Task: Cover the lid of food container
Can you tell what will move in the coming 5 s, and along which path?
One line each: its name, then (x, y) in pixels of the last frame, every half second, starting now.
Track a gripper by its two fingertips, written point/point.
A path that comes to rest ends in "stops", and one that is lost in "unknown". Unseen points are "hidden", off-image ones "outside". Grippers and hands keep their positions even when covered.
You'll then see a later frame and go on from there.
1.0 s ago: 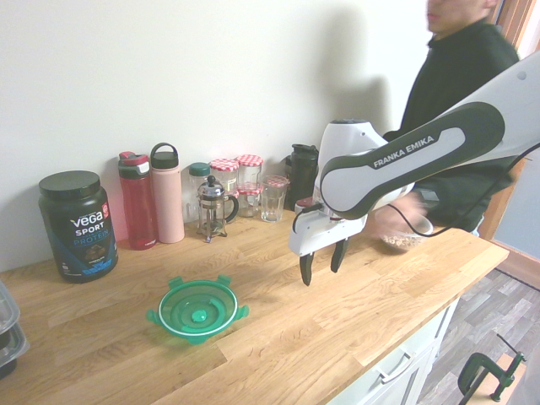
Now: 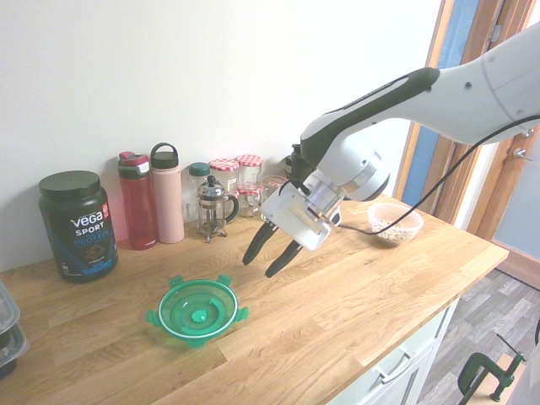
green plastic lid: (197, 310) (197, 310) (197, 310) (197, 310) (196, 310) (194, 310) (192, 305) (204, 292) (257, 233) (311, 188) (361, 167)
robot gripper: (246, 264)/(267, 276) (231, 269)/(252, 286) (219, 279)/(241, 296) (211, 288)/(233, 304) (208, 296)/(230, 307) (211, 298)/(228, 302) (215, 299)/(223, 302) (226, 283)/(232, 286) (276, 220)/(282, 221) (327, 172)/(332, 170) (367, 151)/(371, 148)

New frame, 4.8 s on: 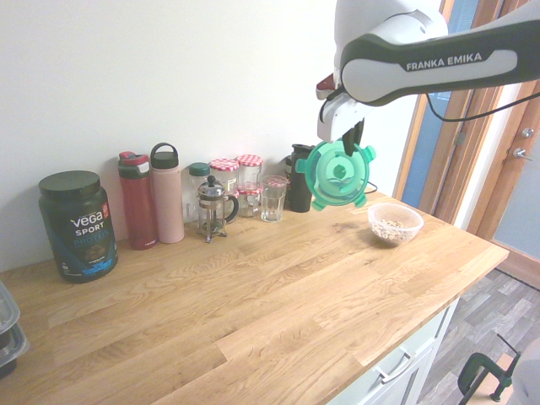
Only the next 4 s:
green plastic lid: (337, 173) (395, 157) (419, 166) (421, 182) (413, 188) (408, 191) (403, 197) (398, 205) (392, 212)
robot gripper: (349, 156)/(354, 154) (394, 142)/(397, 140) (411, 152)/(414, 150) (411, 169)/(414, 167) (402, 177)/(405, 174) (397, 180)/(399, 178) (391, 192)/(395, 188) (372, 204)/(384, 195) (352, 217)/(373, 202)

